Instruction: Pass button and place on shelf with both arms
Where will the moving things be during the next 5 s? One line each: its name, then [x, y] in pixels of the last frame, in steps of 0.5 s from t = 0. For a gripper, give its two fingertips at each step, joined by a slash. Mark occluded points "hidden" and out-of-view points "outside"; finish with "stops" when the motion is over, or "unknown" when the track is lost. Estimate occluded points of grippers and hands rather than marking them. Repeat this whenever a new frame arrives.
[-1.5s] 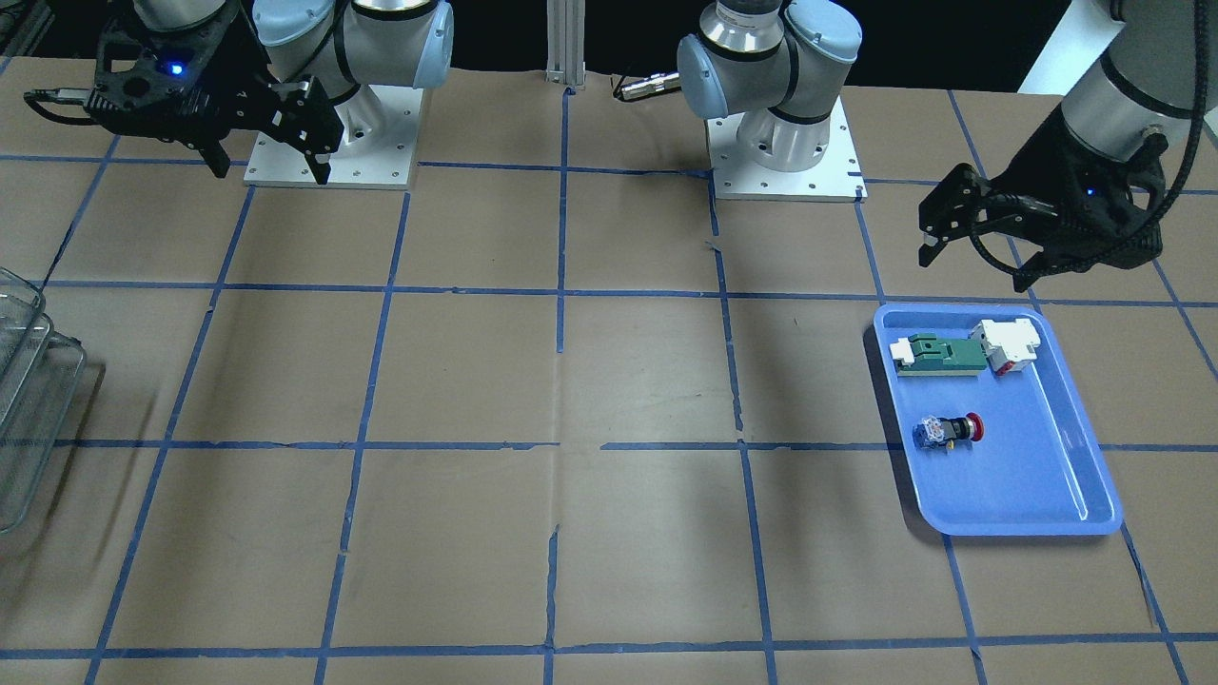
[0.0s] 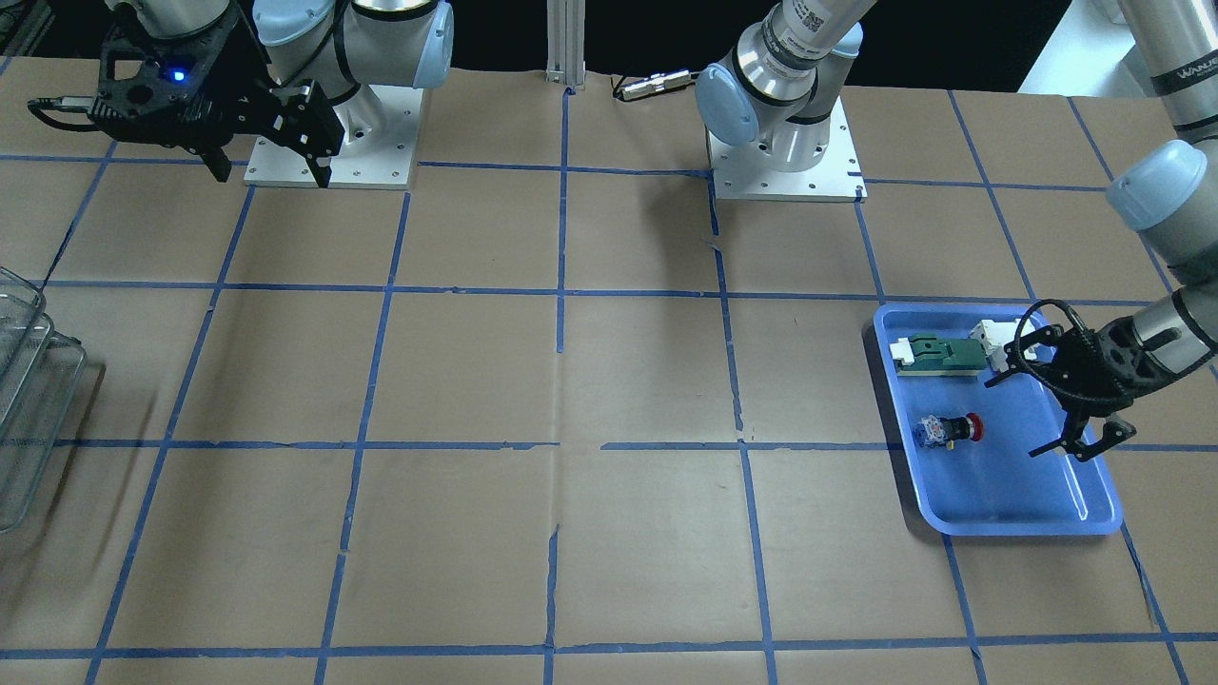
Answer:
red-capped push button: [950, 430] [950, 430] [950, 431] [951, 432] [956, 423] [937, 401] [849, 356] [737, 289] [609, 207] [492, 133] [485, 130]
robot's left gripper: [1031, 450]/[989, 388] [1020, 461]/[988, 399] [985, 463]/[958, 402] [974, 464]/[953, 411] [969, 449]/[958, 422] [972, 429]/[962, 399] [899, 400]/[891, 366] [712, 326]/[713, 290] [556, 225]/[562, 189] [505, 183]/[514, 147] [498, 183]/[508, 147]
robot's right gripper: [321, 185]/[228, 180] [321, 185]/[228, 180] [323, 185]/[231, 181] [323, 187]/[231, 182] [317, 196]/[232, 177] [286, 222]/[216, 185] [247, 242]/[219, 182] [262, 243]/[256, 181] [252, 240]/[268, 175] [236, 199]/[264, 133] [250, 174]/[282, 108]

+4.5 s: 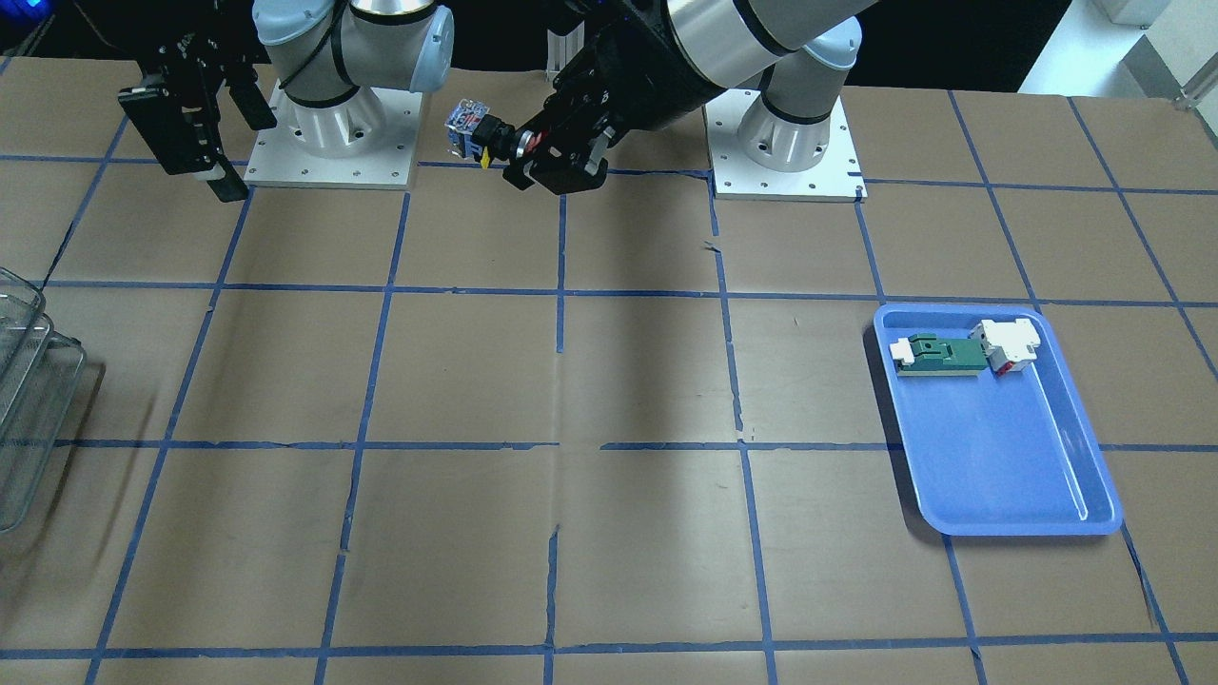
robot's left gripper: [506, 183]/[516, 148] [498, 183]/[509, 148] [506, 184]/[512, 148] [512, 185]/[517, 148] [511, 181]/[516, 145] [511, 181]/[515, 145] [510, 179]/[515, 143] [510, 174]/[515, 138] [512, 161]/[516, 126] stops
robot's right gripper: [235, 201]/[263, 135] [247, 177]/[278, 111] [310, 155]/[338, 91] [351, 141]/[381, 78] [401, 162]/[427, 97] [443, 156]/[463, 91] [464, 148]/[483, 82] [467, 147]/[486, 85] [458, 143]/[479, 83] [457, 151]/[478, 87] [465, 155]/[485, 90]

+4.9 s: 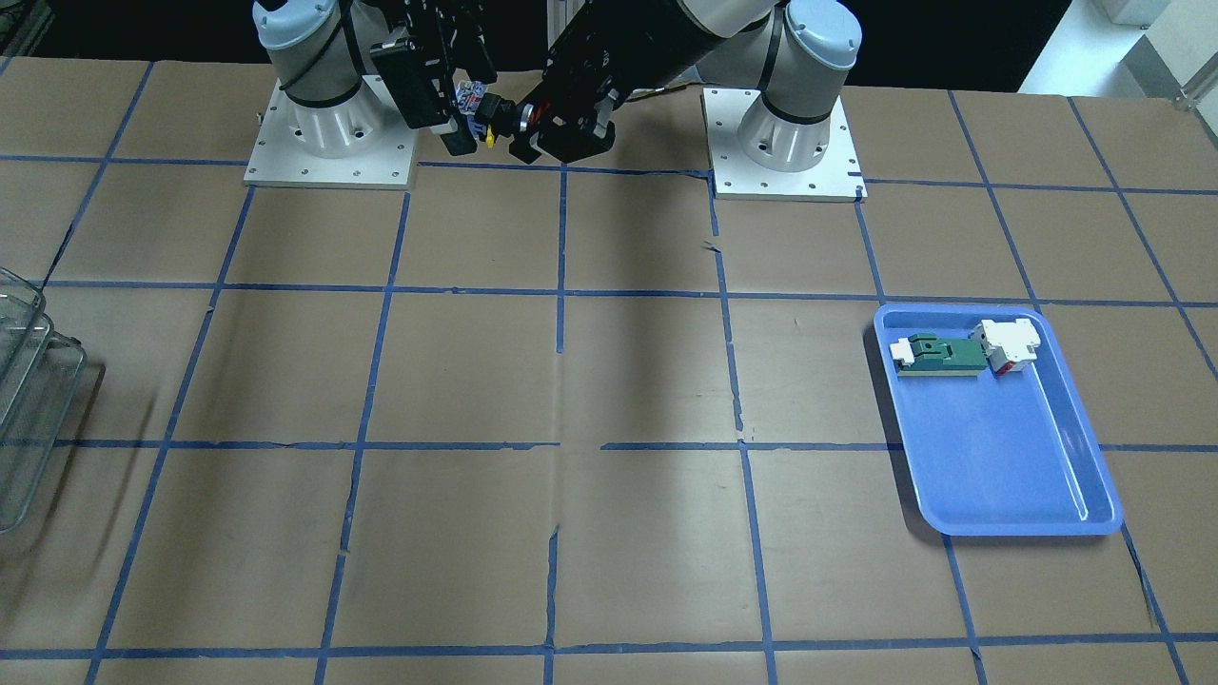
red-capped push button: [495, 112] [493, 111] [493, 110] [494, 110] [495, 110] [493, 109] [484, 114] [469, 127] [362, 154] [236, 181] hidden
robot's left gripper: [512, 158]/[517, 123] [512, 157]/[517, 122] [513, 155]/[518, 120] [513, 154]/[518, 119] [512, 154]/[517, 119] [510, 151]/[515, 119] [513, 161]/[521, 108] [548, 184]/[549, 102] [680, 241]/[644, 162] [824, 252]/[756, 187] [888, 262]/[803, 211]
robot's right gripper: [463, 152]/[484, 87] [464, 164]/[484, 98] [461, 165]/[483, 99] [468, 160]/[484, 113] [480, 152]/[490, 120] [480, 150]/[491, 118] [476, 149]/[487, 117] [470, 152]/[481, 121] [366, 189]/[377, 157] [125, 227]/[133, 195] outside

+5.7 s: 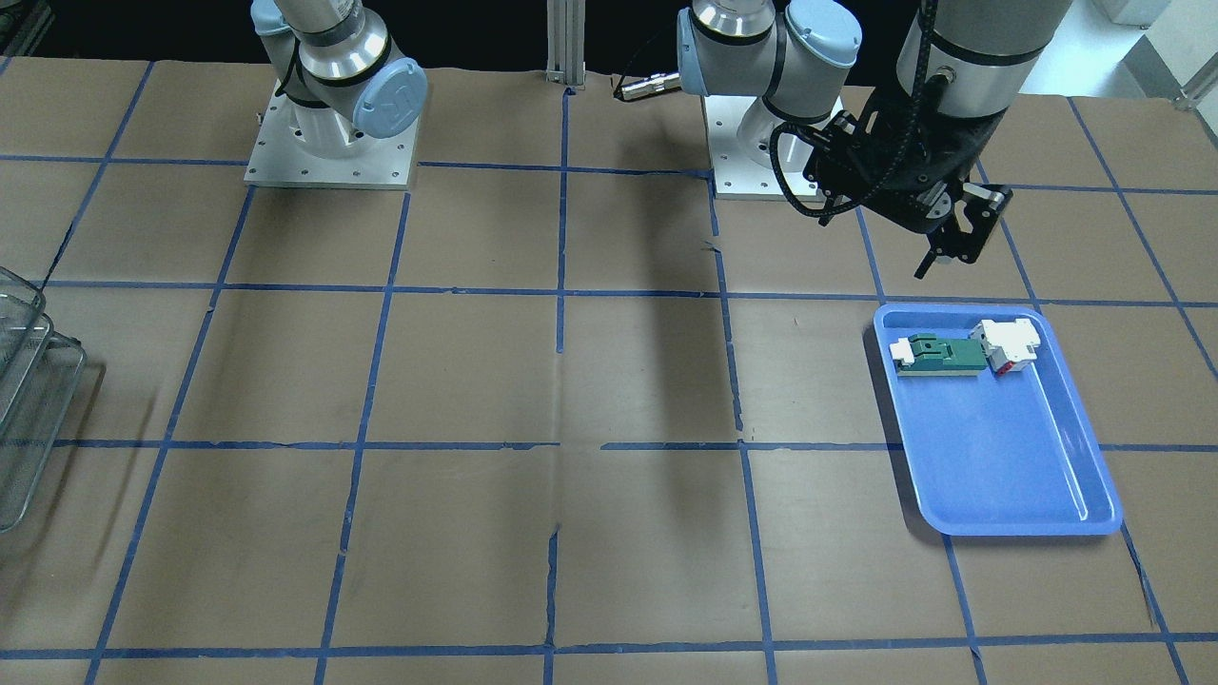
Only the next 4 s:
robot's left gripper: [917, 271]/[828, 224] [926, 274]/[834, 227] [934, 280]/[838, 236] [962, 256]/[855, 241] stops
robot's right gripper: outside outside outside outside outside [142, 259]/[41, 250] [287, 224]/[189, 220] [326, 214]/[227, 214] [346, 214]/[250, 218]

